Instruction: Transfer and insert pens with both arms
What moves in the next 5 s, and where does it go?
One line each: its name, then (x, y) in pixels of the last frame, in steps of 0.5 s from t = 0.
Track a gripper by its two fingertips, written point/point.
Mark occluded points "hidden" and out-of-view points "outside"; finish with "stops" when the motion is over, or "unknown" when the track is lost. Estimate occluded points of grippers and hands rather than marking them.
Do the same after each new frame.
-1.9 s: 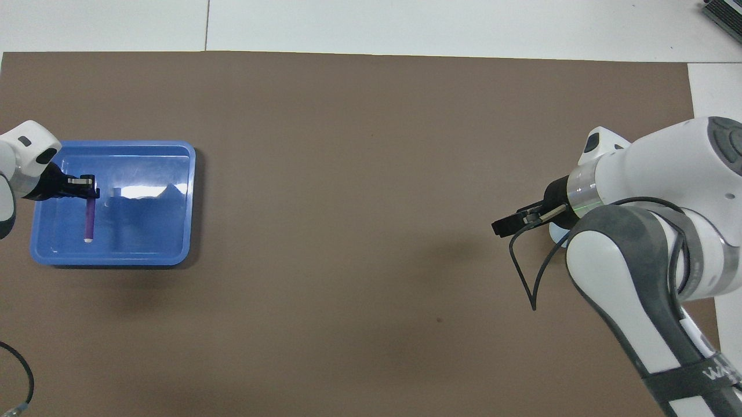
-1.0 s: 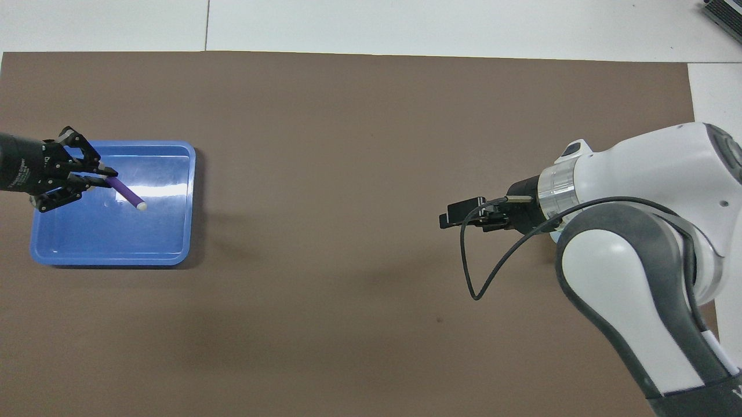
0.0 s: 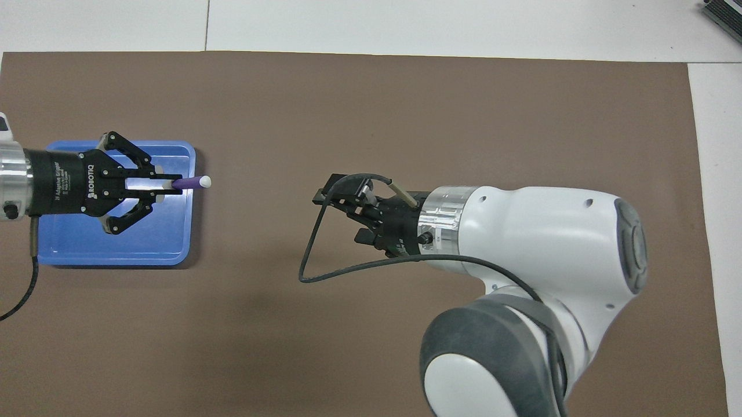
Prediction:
purple pen: (184, 183) (221, 202) (221, 206) (220, 216) (219, 218) (219, 218) (217, 219) (216, 219) (235, 221) (291, 226) (414, 232)
robot's left gripper: (175, 176)/(176, 187) (211, 198)/(212, 209) (210, 205)/(212, 215) (210, 213)/(212, 223) (211, 214)/(212, 224) (210, 215)/(212, 225) (208, 215)/(210, 225) (203, 203)/(209, 234) (192, 189)/(203, 248) (156, 206)/(149, 262) (129, 250)/(90, 285)
robot's right gripper: (358, 234)/(320, 198) (304, 242)/(264, 205) (271, 245)/(231, 211) (253, 233)/(219, 203) (246, 217)/(222, 195) (240, 213)/(224, 198) (241, 208)/(232, 200) (241, 208)/(232, 201) (245, 207)/(235, 200) (288, 213)/(278, 210) (411, 217)/(400, 220)

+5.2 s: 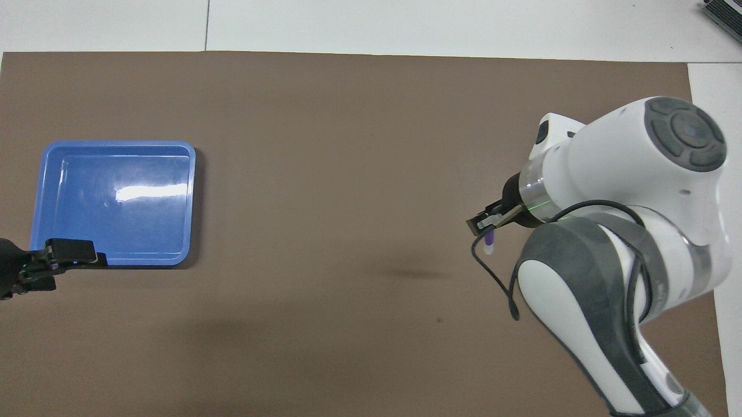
purple pen: (489, 234) hidden hidden hidden hidden (581, 224) (581, 224) (581, 224) hidden (581, 224) (581, 224)
robot's left gripper: (101, 260)/(52, 282) (57, 228)/outside (48, 207)/outside (82, 199)/(20, 208) (96, 182)/(35, 188) (87, 166)/(22, 171) (96, 166)/(31, 170) (91, 167)/(26, 171) (91, 182)/(26, 187) (91, 188)/(27, 192) (91, 190)/(27, 194)
robot's right gripper: (490, 215)/(481, 221) (564, 199)/(558, 208) (590, 197)/(584, 206) (578, 205)/(572, 214) (581, 213)/(575, 222) (593, 199)/(571, 233) (598, 182)/(571, 224) (600, 164)/(567, 209) (609, 176)/(567, 217) (615, 174)/(570, 214) (632, 168)/(586, 206)

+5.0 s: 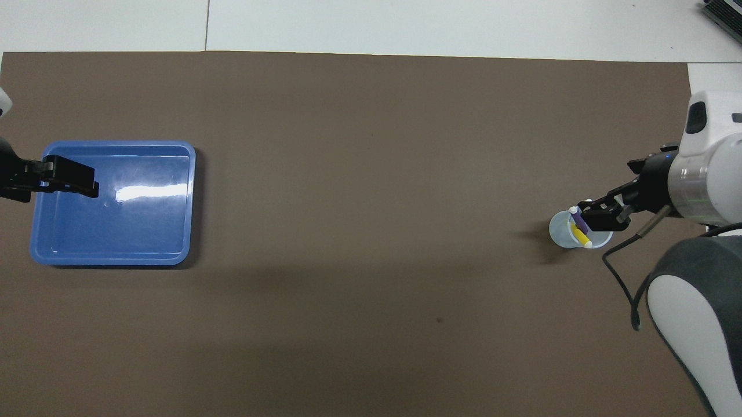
robot's right gripper: (631, 168)/(585, 206) (639, 164)/(592, 202) (639, 156)/(593, 195) (648, 166)/(602, 203) (643, 167)/(597, 203) (640, 167)/(595, 203) (640, 174)/(593, 207) (665, 179)/(612, 203) (675, 171)/(619, 182) (656, 200)/(598, 200) (661, 207)/(603, 206)

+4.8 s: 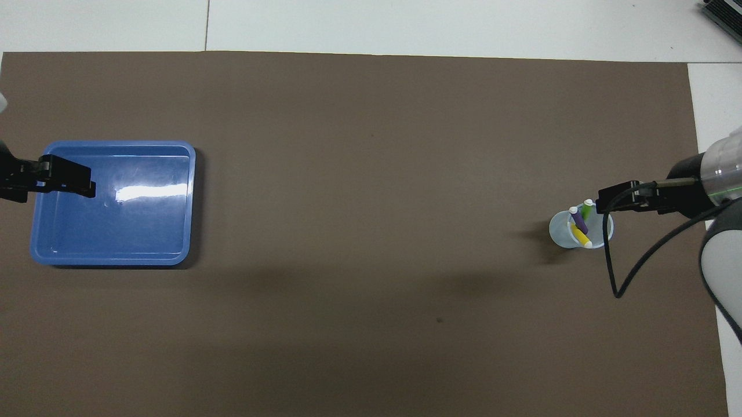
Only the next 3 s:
robot's right gripper: (658, 206)/(601, 206) (667, 206)/(608, 206) (678, 202)/(618, 206) (669, 190)/(611, 195) (670, 189)/(612, 193) (676, 194)/(617, 199) (679, 194)/(619, 199)

